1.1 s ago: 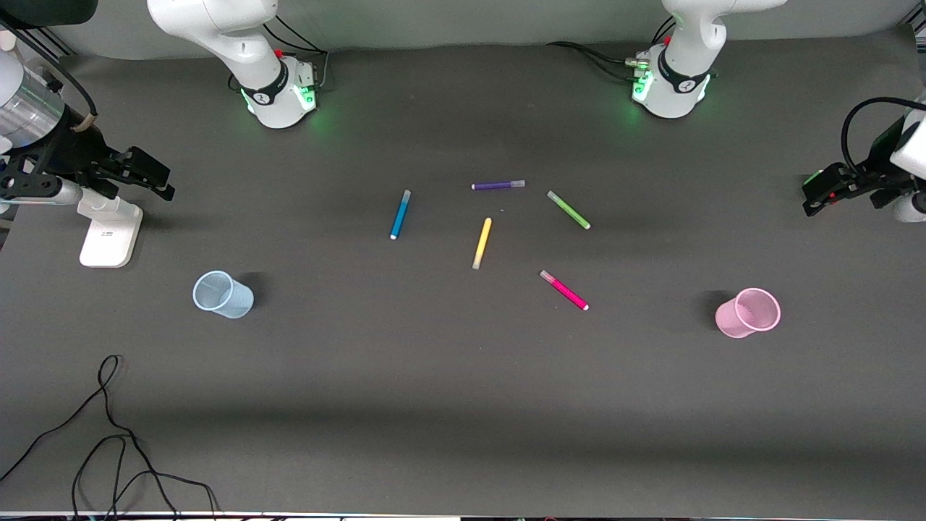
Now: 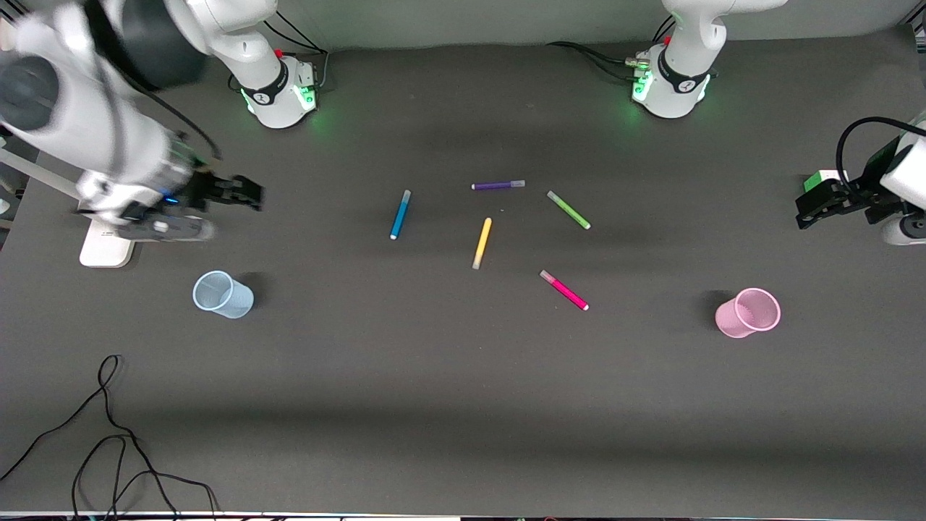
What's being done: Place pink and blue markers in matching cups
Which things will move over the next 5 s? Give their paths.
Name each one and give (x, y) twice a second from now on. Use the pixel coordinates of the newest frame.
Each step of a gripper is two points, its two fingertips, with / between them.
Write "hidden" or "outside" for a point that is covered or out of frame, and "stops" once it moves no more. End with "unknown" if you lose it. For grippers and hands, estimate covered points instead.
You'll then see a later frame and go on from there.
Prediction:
blue marker: (401, 214) (401, 214) (401, 214) (401, 214) (401, 214) (393, 219) (323, 241) (221, 270) (186, 287) (188, 297) (203, 302)
pink marker: (564, 291) (564, 291) (564, 291) (564, 291) (564, 291) hidden hidden hidden (722, 305) (746, 297) (772, 289)
robot's left gripper: (802, 224)/(866, 219) (761, 234)/(821, 227) (641, 268)/(690, 254) (577, 301)/(613, 280) (550, 291)/(576, 265) (544, 286)/(560, 267) (542, 281)/(549, 271) (552, 283)/(557, 277) (622, 282)/(627, 276) (754, 267)/(759, 260) (758, 272)/(760, 266)
robot's right gripper: (206, 206)/(256, 206) (331, 203)/(373, 209) (364, 219)/(401, 228) (371, 222)/(403, 231) (387, 225)/(403, 230) (391, 229)/(398, 232) (295, 254)/(303, 256) (203, 281)/(212, 282) (171, 298)/(181, 298) (175, 308)/(184, 308) (188, 312)/(197, 312)

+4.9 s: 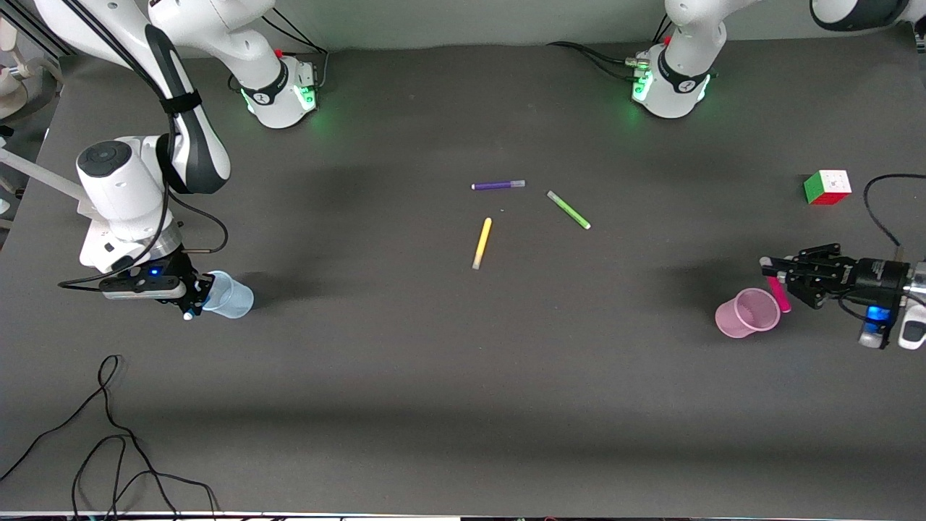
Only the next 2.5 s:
blue marker: (201, 302) (209, 300) (218, 298) stops
pink marker: (776, 287) (763, 295) (751, 304) stops
robot's left gripper: (764, 269)/(767, 262) (752, 277)/(754, 271) (756, 289)/(760, 271) (779, 297)/(801, 272) (812, 287)/(855, 267) (806, 255)/(855, 237)
robot's right gripper: (188, 313)/(196, 313) (173, 310)/(206, 309) (150, 292)/(196, 293) (116, 245)/(169, 245) (86, 208)/(144, 208) (89, 200)/(148, 199)

